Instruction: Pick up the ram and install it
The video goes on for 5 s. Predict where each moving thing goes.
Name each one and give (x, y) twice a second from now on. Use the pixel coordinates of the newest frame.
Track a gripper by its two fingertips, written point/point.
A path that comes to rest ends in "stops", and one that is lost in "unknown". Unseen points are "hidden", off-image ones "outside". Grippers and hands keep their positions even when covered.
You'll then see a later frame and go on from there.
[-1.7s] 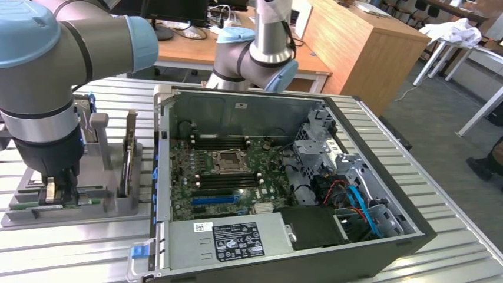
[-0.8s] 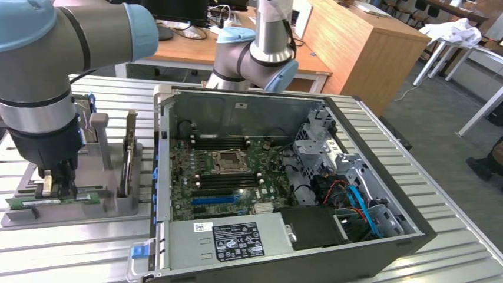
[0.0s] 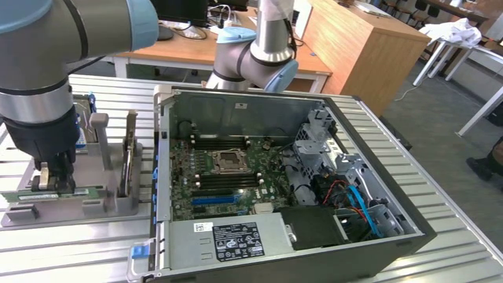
green RAM stick: (49, 195) (47, 191) (45, 186) (43, 181) (41, 176) (39, 171) (36, 165) (34, 159) (32, 154) (31, 148) (29, 143)
gripper: (67, 192)/(67, 192) (66, 187)/(65, 188) (64, 183)/(64, 183) (62, 178)/(62, 178) (60, 173)/(60, 173) (59, 167)/(58, 168) (57, 162)/(56, 162) (55, 156)/(54, 156) (52, 150)/(52, 150) (51, 144)/(50, 145) (49, 138)/(48, 139)

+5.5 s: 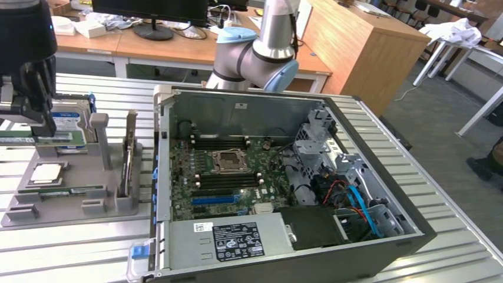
green RAM stick: (27, 138) (26, 133) (25, 129) (24, 125) (24, 121) (28, 121) (35, 121) (44, 121) (54, 122) (65, 122) (77, 123)
gripper: (47, 133)/(46, 133) (45, 127)/(44, 128) (43, 122)/(43, 123) (41, 118)/(41, 118) (41, 116)/(41, 117) (48, 116)/(48, 117) (56, 117)/(56, 117) (66, 117)/(66, 118) (76, 117)/(76, 118) (87, 118)/(87, 118) (97, 118)/(97, 119)

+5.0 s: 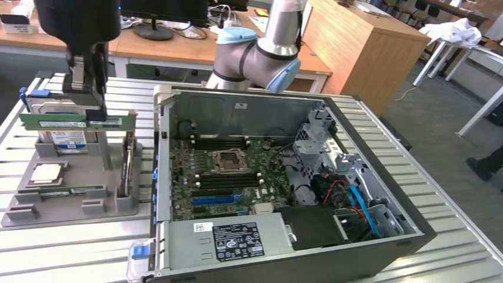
green RAM stick: (77, 123) (88, 123) (100, 123) (111, 123) (124, 124) (137, 124) (150, 124) (163, 125) (173, 125) (183, 125) (192, 125)
gripper: (97, 118)/(97, 119) (107, 118)/(106, 119) (118, 119)/(118, 119) (129, 119)/(129, 120) (142, 119)/(142, 120) (154, 120)/(154, 120) (167, 120)/(167, 121) (180, 120)/(180, 121) (190, 121)/(190, 121) (199, 121)/(199, 122) (208, 121)/(208, 122)

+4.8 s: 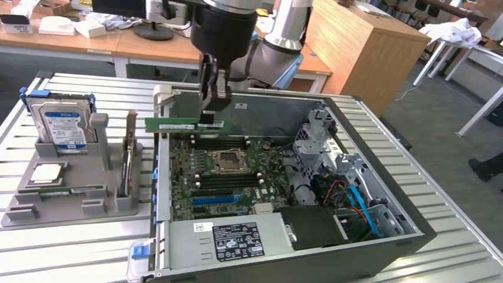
green RAM stick: (188, 125) (197, 126) (207, 126) (216, 126) (223, 126) (230, 126) (236, 127) (241, 127) stops
gripper: (204, 121)/(204, 122) (213, 122)/(213, 122) (223, 122)/(223, 122) (232, 122)/(232, 123) (239, 122)/(239, 123) (246, 123)/(246, 123) (252, 123)/(252, 123) (257, 123)/(257, 124) stops

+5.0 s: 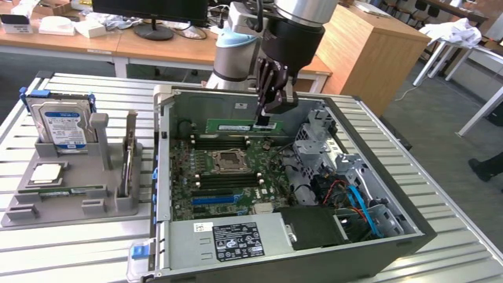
green RAM stick: (244, 127) (244, 127) (244, 129) (244, 131) (243, 134) (242, 136) (241, 138) (241, 136) stops
gripper: (260, 123)/(260, 124) (259, 124)/(260, 124) (259, 126)/(259, 126) (258, 129)/(258, 129) (257, 131)/(257, 132) (256, 134)/(257, 134) (256, 135)/(256, 136) (256, 135)/(256, 136) (255, 133)/(255, 134) stops

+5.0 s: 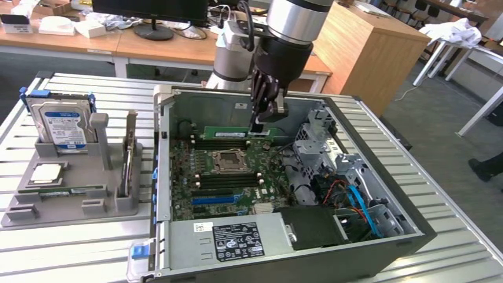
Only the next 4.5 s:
gripper: (254, 130)/(254, 131) (254, 130)/(254, 131) (253, 133)/(253, 133) (252, 136)/(252, 136) (251, 139)/(252, 139) (251, 140)/(251, 140) (251, 141)/(251, 141) (251, 141)/(251, 142) (250, 140)/(250, 141) (249, 138)/(249, 138)

